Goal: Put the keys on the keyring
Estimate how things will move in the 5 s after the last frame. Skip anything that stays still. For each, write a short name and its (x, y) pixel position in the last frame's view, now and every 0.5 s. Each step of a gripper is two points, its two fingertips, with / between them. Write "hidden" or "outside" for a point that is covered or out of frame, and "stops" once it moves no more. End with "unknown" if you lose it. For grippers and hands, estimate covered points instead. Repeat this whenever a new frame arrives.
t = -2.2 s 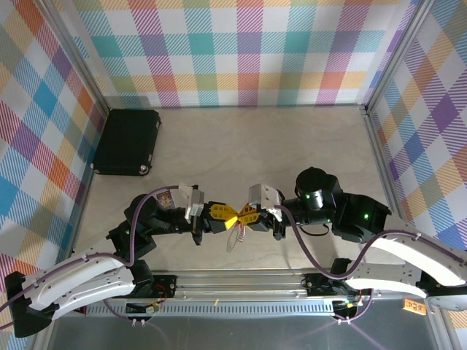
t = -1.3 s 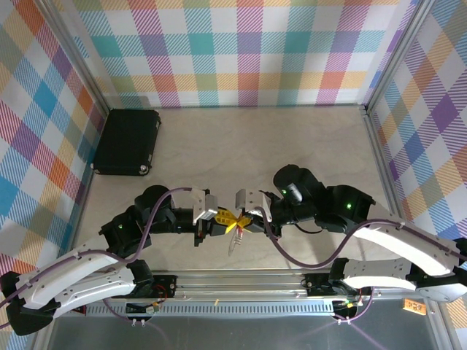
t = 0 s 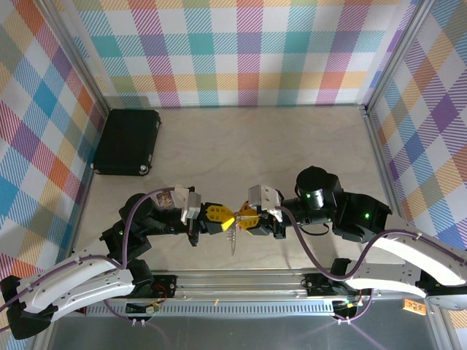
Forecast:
metal keyring holder plate: (233, 234) (233, 235) (233, 234) (233, 233) (239, 233) (242, 232) (238, 231) stops
robot's left gripper: (234, 217)/(234, 217) (235, 217)/(235, 218) (233, 213)/(233, 218) (232, 218)/(232, 219) (234, 216)/(234, 216) (242, 215)/(242, 216) (236, 207)/(237, 215) (236, 216)/(236, 216) stops

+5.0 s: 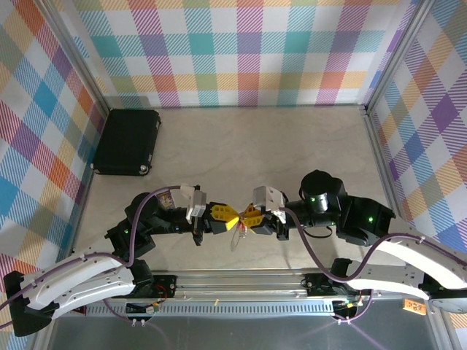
robot's left gripper: (238, 215)/(238, 216) (237, 216)/(237, 216) (230, 210)/(232, 218) (234, 215)/(235, 219) (232, 216)/(232, 217) (235, 217)/(235, 217) (234, 214)/(234, 219) (234, 210)/(235, 217) (234, 214)/(236, 223) (233, 218)/(234, 221) (232, 218)/(232, 218)

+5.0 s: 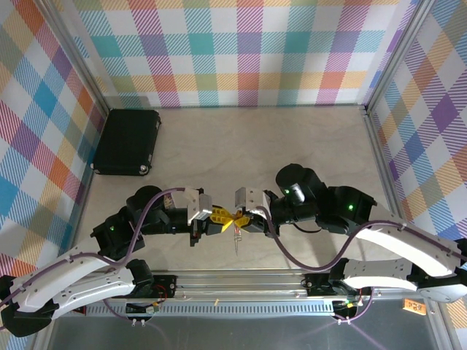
metal keyring holder plate: (236, 234) (239, 234) (239, 234) (232, 231) (231, 232) (236, 234) (233, 231) (230, 228) (229, 225) (233, 225) (234, 228)
robot's left gripper: (232, 218)/(232, 219) (237, 215)/(237, 216) (238, 214)/(238, 216) (234, 216)/(234, 217) (228, 216)/(228, 217) (232, 215)/(233, 215) (233, 212)/(234, 217) (233, 215)/(233, 215) (232, 210)/(232, 211) stops
robot's right gripper: (236, 223)/(236, 219) (240, 220)/(240, 217) (241, 218)/(241, 218) (237, 220)/(237, 220) (233, 222)/(233, 217) (236, 220)/(236, 219) (236, 220)/(236, 220) (236, 223)/(236, 215) (242, 223)/(242, 213) (244, 226)/(245, 216) (238, 226)/(239, 216)

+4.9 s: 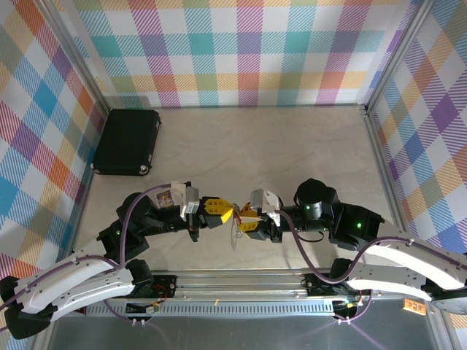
metal keyring holder plate: (234, 227) (234, 228) (230, 226) (231, 225) (236, 224) (238, 224) (234, 225) (230, 226) (229, 220) (232, 204) (235, 188)
key with red tag: (239, 217) (237, 214) (237, 213) (239, 212) (240, 210) (240, 209) (238, 208) (236, 207) (236, 201) (240, 186) (243, 172)
robot's left gripper: (232, 207)/(233, 208) (231, 208)/(231, 209) (230, 208)/(230, 209) (233, 209)/(233, 210) (231, 211)/(231, 212) (231, 210)/(231, 211) (231, 212)/(231, 212) (230, 213)/(231, 213) (223, 206)/(227, 213) (215, 201)/(226, 217) (211, 197)/(228, 219)
robot's right gripper: (238, 226)/(240, 216) (235, 224)/(236, 215) (235, 220)/(235, 219) (237, 217)/(237, 216) (238, 213)/(238, 213) (238, 210)/(239, 209) (241, 209)/(241, 208) (239, 208)/(239, 208) (239, 204)/(239, 203) (242, 191)/(242, 191) (244, 173)/(245, 172)

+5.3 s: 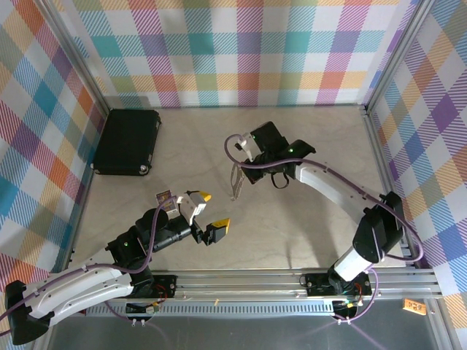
metal keyring holder plate: (237, 178) (239, 182) (241, 186) (242, 192) (244, 198) stops
key with red tag: (245, 163) (248, 171) (251, 179) (255, 194) (260, 214) (259, 220) (260, 225) (257, 227) stops
robot's left gripper: (211, 197)/(228, 219) (209, 198)/(227, 220) (210, 197)/(228, 218) (211, 196)/(230, 218) (213, 196)/(232, 217) (211, 195)/(230, 216) (210, 194)/(231, 214) (208, 193)/(229, 211) (185, 186)/(212, 196) (151, 185)/(181, 184) (133, 189)/(162, 182)
robot's right gripper: (245, 169)/(246, 169) (241, 164)/(241, 164) (247, 177)/(248, 177) (254, 196)/(255, 196) (259, 216)/(260, 215) (257, 219)/(258, 219) (260, 227)/(261, 227) (259, 226)/(266, 226) (263, 215)/(283, 210) (281, 194)/(306, 191) (306, 184)/(333, 186)

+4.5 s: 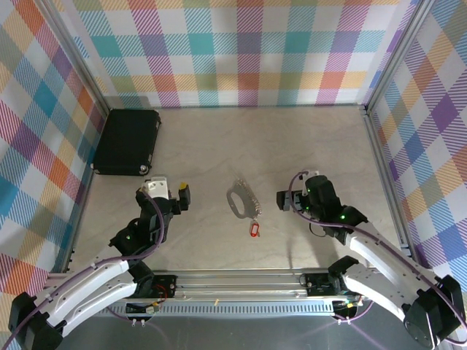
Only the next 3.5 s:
robot's left gripper: (151, 185)/(180, 184) (133, 189)/(162, 182) (129, 193)/(156, 185) (131, 190)/(158, 183) (131, 183)/(157, 176) (135, 180)/(160, 173) (139, 177)/(164, 172) (141, 173)/(165, 168)
robot's right gripper: (282, 194)/(307, 191) (306, 184)/(334, 186) (315, 186)/(343, 189) (318, 183)/(345, 186) (316, 175)/(343, 178) (313, 167)/(339, 169) stops

